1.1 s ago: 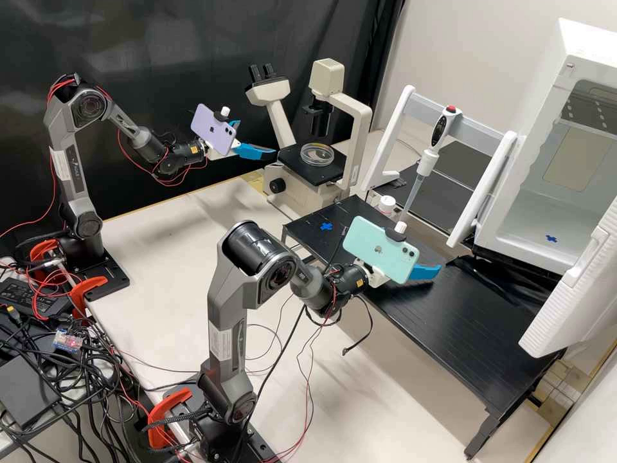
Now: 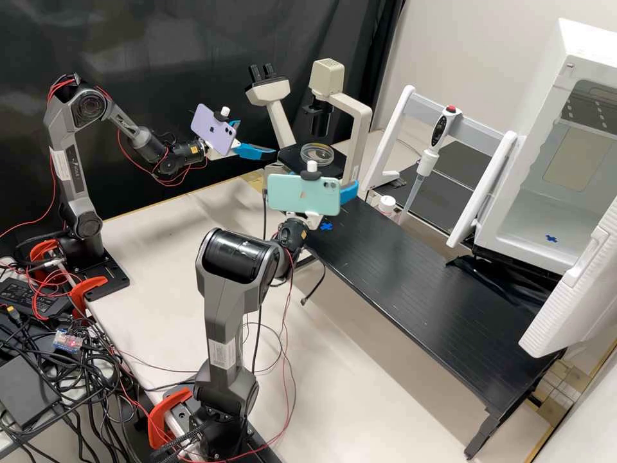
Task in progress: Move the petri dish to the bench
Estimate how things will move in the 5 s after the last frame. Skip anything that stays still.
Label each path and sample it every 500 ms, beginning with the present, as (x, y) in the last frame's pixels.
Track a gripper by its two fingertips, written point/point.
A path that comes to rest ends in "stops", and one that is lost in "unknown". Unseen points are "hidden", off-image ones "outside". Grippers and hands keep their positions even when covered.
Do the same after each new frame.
robot's right gripper: (354, 184)/(307, 175) (331, 147)/(284, 146) (337, 141)/(294, 139) (352, 157)/(311, 150) (333, 154)/(293, 147) (332, 158)/(292, 151) (338, 159)/(298, 150) (331, 157)/(305, 151) (327, 163)/(302, 157) stops

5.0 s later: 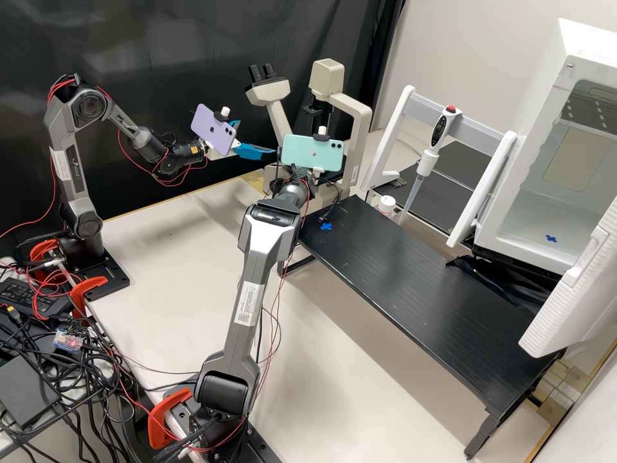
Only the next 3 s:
robot's right gripper: (325, 166)/(300, 161) (332, 165)/(305, 159) (337, 184)/(309, 179) (348, 216)/(320, 206) (348, 229)/(320, 219) (356, 233)/(311, 218) (359, 223)/(311, 209)

